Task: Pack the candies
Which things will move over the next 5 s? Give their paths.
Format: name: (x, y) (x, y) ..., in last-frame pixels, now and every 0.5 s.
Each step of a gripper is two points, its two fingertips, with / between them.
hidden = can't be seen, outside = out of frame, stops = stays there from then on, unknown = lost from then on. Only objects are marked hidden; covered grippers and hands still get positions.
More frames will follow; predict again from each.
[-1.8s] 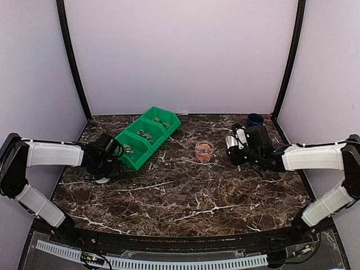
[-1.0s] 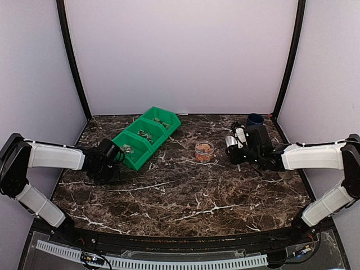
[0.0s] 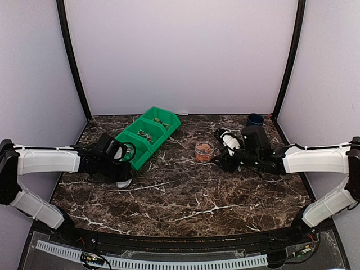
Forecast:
round silver metal lid: (124, 182) (150, 172) (172, 174) (180, 179) (184, 185) (188, 190) (188, 191) (187, 192) (190, 191) (199, 180) (210, 177)
robot's left gripper: (131, 177)/(131, 176) (153, 170)/(153, 170) (173, 171)/(173, 171) (181, 178)/(181, 178) (183, 185)/(183, 185) (185, 188)/(185, 188) (184, 189)/(184, 189) (185, 189)/(184, 190) (182, 177)/(182, 179) (171, 166)/(176, 168) (168, 164)/(174, 166)
robot's right gripper: (212, 160)/(220, 152) (209, 167)/(212, 151) (205, 179)/(203, 163) (200, 183)/(195, 166) (199, 187)/(195, 175) (199, 187)/(196, 180) (199, 188)/(197, 183) (200, 189)/(198, 186) (201, 188)/(200, 185) (210, 177)/(210, 174) (218, 173)/(219, 171)

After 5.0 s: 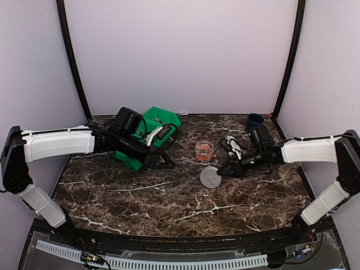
round silver metal lid: (210, 177) (218, 176) (217, 179) stops
clear jar of orange candies: (204, 151) (204, 151) (204, 151) (204, 151) (204, 151) (203, 152) (197, 158) (190, 168) stops
robot's left gripper: (168, 164)/(174, 166) (166, 162)/(172, 164) (164, 163)/(171, 166) (157, 158)/(168, 164) (148, 151)/(161, 160) (145, 148)/(159, 156) (144, 147)/(158, 155) (142, 147)/(157, 154) (144, 151)/(158, 157) (155, 161)/(166, 172) (166, 164)/(175, 179)
robot's right gripper: (218, 173)/(219, 171) (223, 177)/(225, 176) (224, 176)/(231, 171) (220, 149)/(231, 144) (207, 140)/(220, 138) (200, 143)/(211, 142) (189, 151)/(199, 149) (183, 159)/(192, 156) (192, 144)/(205, 135) (208, 147)/(223, 134) (216, 151)/(232, 139)

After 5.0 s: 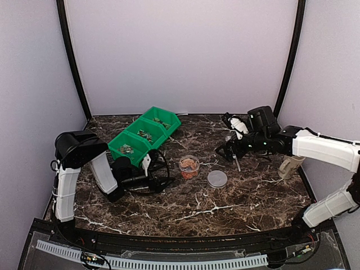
round silver metal lid: (217, 179) (217, 179) (217, 179) (217, 179) (217, 179) (217, 179) (217, 179) (217, 179) (217, 179) (217, 179) (216, 170)
clear jar of orange candies: (189, 167) (189, 167) (190, 167) (192, 169) (192, 172) stops
robot's left gripper: (166, 164)/(175, 179) (176, 163)/(183, 179) (182, 162)/(189, 177) (186, 164)/(190, 178) (186, 167)/(190, 181) stops
robot's right gripper: (216, 151)/(232, 139) (218, 155)/(234, 143) (221, 160)/(237, 149) (220, 171)/(235, 158) (212, 183)/(227, 169) (210, 186)/(225, 172) (209, 185)/(224, 171) (209, 185)/(223, 172) (209, 183)/(223, 172) (209, 183)/(223, 172) (211, 176)/(225, 164)

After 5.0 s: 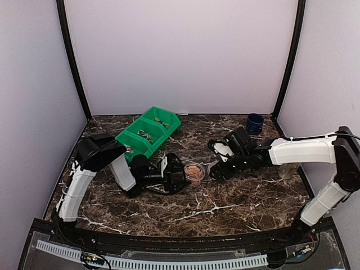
round silver metal lid: (216, 169) (205, 164) (199, 167) (197, 170) (198, 171) (199, 170) stops
robot's left gripper: (188, 169)/(190, 183) (192, 170)/(192, 186) (192, 170)/(193, 186) (192, 169)/(193, 186) (192, 169)/(193, 186) (191, 167)/(193, 184) (190, 164)/(193, 181) (190, 164)/(193, 185) (195, 164)/(197, 183) (197, 164)/(198, 183) (198, 166)/(199, 183)
robot's right gripper: (211, 175)/(225, 163) (200, 170)/(212, 157) (192, 175)/(204, 162) (193, 178)/(205, 164) (193, 178)/(205, 165) (192, 175)/(206, 164) (192, 171)/(210, 164) (194, 166)/(213, 157) (201, 159)/(219, 147) (199, 158)/(216, 148) (196, 170)/(212, 160)

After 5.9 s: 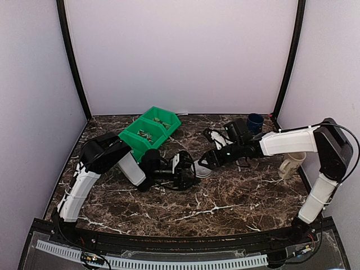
robot's right gripper: (199, 163)/(210, 158) (197, 166)/(207, 161) (200, 167)/(211, 156) (202, 177)/(208, 160) (199, 178)/(205, 162) (199, 177)/(205, 163) (199, 177)/(205, 163) (200, 177)/(205, 163) (201, 179)/(205, 164) (202, 180)/(204, 164) (200, 179)/(202, 163)

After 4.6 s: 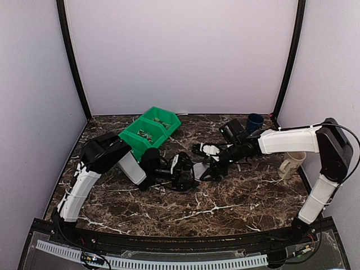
round silver metal lid: (201, 171) (200, 169) (200, 166) stops
robot's left gripper: (199, 169)/(196, 185) (198, 167)/(196, 183) (198, 165)/(198, 180) (198, 163)/(200, 178) (198, 162)/(200, 178) (198, 164)/(199, 180) stops
robot's right gripper: (201, 180)/(203, 164) (200, 178)/(202, 162) (197, 174)/(206, 160) (195, 170)/(211, 158) (198, 171)/(213, 156) (207, 169)/(213, 149) (203, 175)/(204, 154) stops

